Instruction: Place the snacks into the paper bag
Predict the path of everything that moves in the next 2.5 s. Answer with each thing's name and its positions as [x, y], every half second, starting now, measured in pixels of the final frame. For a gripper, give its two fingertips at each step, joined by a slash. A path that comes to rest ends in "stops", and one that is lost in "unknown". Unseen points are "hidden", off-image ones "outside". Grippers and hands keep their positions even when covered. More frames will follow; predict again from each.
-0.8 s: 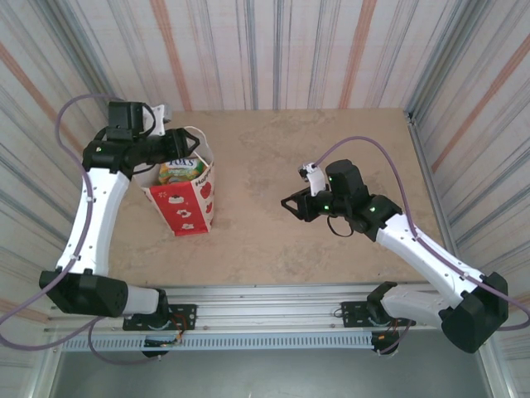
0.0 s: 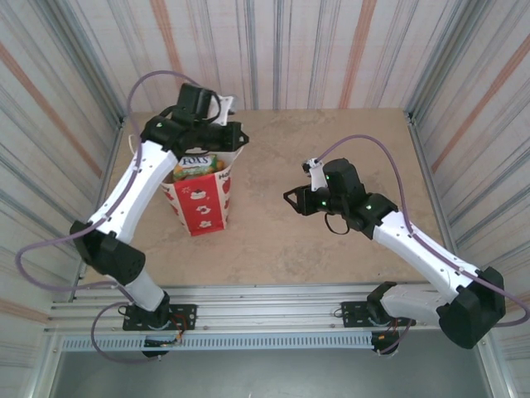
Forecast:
red and white paper bag with snacks: [195, 183] [263, 182] stops
green Fox's candy packet: [198, 167] [263, 168] stops
robot's left gripper: [247, 140]/[247, 140] [299, 141]/[304, 142] [261, 125]/[282, 128] [151, 151]/[185, 150] [155, 197]/[184, 196] [161, 192]/[188, 192]
robot's right gripper: [285, 196]/[295, 193] [302, 185]/[314, 184] [316, 182]/[330, 185] [342, 169]/[367, 176] [356, 182]/[381, 189] [354, 183]/[379, 186]

